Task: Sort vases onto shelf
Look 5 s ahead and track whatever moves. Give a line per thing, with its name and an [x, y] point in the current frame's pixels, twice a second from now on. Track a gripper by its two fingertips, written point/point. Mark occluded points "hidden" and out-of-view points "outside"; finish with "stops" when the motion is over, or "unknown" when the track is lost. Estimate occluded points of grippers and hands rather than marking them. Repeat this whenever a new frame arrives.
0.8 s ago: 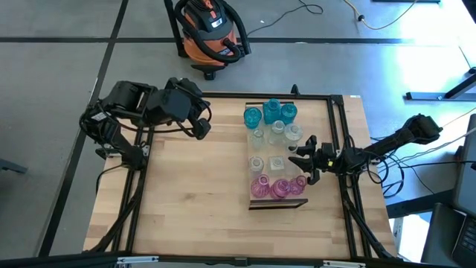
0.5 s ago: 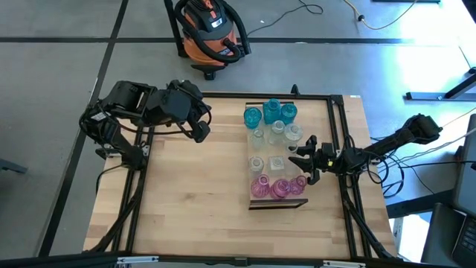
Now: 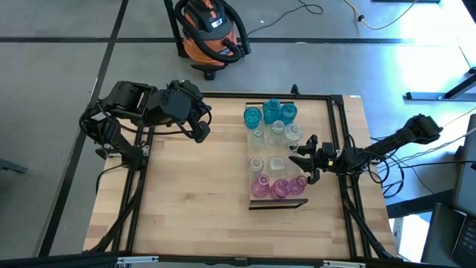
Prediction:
robot's left gripper: [211, 108]/[211, 108] [211, 108]/[211, 109] [211, 110]/[211, 110] [214, 112]/[214, 112] [182, 94]/[182, 94] [190, 116]/[190, 116] [192, 131]/[192, 131] [197, 140]/[197, 140] [194, 157]/[194, 157] stops
robot's right gripper: [289, 156]/[289, 150] [288, 159]/[289, 148] [294, 158]/[293, 146] [317, 138]/[316, 127] [362, 116]/[362, 116] [351, 117]/[351, 117] [324, 125]/[324, 125] [313, 129]/[313, 129] [301, 143]/[301, 143] [296, 150]/[296, 150] [296, 150]/[296, 150]

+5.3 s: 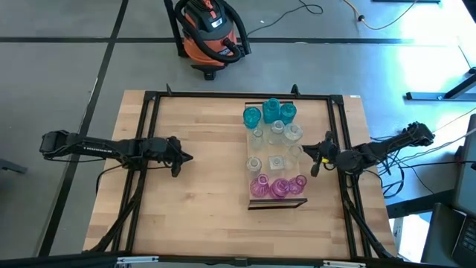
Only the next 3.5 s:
robot's right gripper: [300, 147]/[300, 147] [306, 144]/[306, 144] [303, 151]/[303, 151] [302, 156]/[302, 156] [302, 163]/[302, 163] stops

